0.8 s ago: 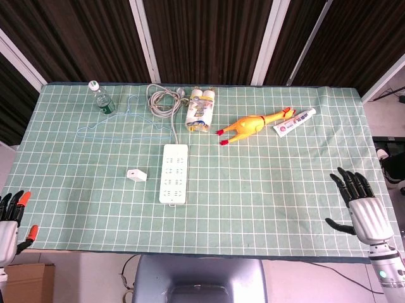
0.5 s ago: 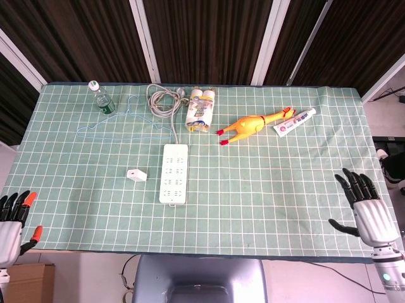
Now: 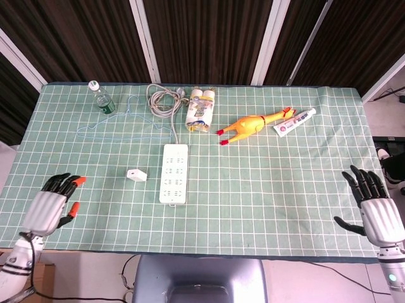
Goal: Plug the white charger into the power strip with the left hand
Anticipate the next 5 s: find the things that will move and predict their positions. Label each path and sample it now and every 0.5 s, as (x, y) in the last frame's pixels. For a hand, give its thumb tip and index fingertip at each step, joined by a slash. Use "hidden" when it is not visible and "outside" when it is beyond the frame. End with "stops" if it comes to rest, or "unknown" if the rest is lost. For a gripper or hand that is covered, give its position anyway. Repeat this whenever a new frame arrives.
white charger: (137, 175) (137, 175) (137, 175) (137, 175) (144, 171) (158, 167) (166, 167) (166, 167) (165, 167) (166, 168) hidden
left hand: (77, 204)/(84, 179) (124, 178)/(134, 156) (137, 180)/(142, 164) (135, 179)/(139, 166) (142, 175)/(145, 162) (157, 171)/(161, 158) (165, 171)/(170, 158) (164, 172)/(170, 159) (164, 172)/(170, 159) (165, 173)/(172, 160) (170, 172)/(177, 160)
right hand: (335, 218)/(343, 172) (335, 217)/(343, 172) (336, 219)/(344, 174) (337, 219)/(345, 174) (337, 219)/(345, 174) (338, 220)/(346, 175) (339, 221)/(348, 176) (340, 221)/(349, 176) (341, 222)/(350, 176) (342, 222)/(352, 177) (343, 222)/(353, 178)

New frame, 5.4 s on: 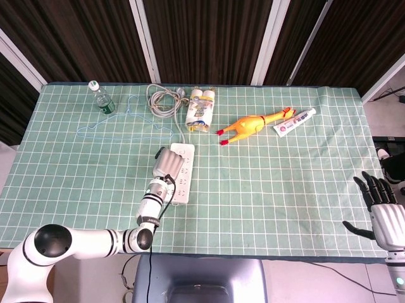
left hand: (173, 173)/(181, 159) (174, 169)/(183, 148) (174, 166)/(182, 152) (183, 155)/(187, 159) (179, 147)/(185, 152) (179, 149)/(185, 153) (184, 152)/(190, 156) (185, 153)/(191, 158) (178, 147)/(187, 151) (128, 143)/(134, 131) (52, 177)/(47, 144)
right hand: (344, 222)/(354, 178) (344, 221)/(354, 177) (343, 221)/(354, 176) (343, 221)/(353, 176) (344, 221)/(354, 176) (345, 222)/(355, 177) (345, 222)/(356, 178) (346, 222)/(357, 178) (347, 222)/(359, 177) (350, 218)/(362, 173) (348, 218)/(360, 173)

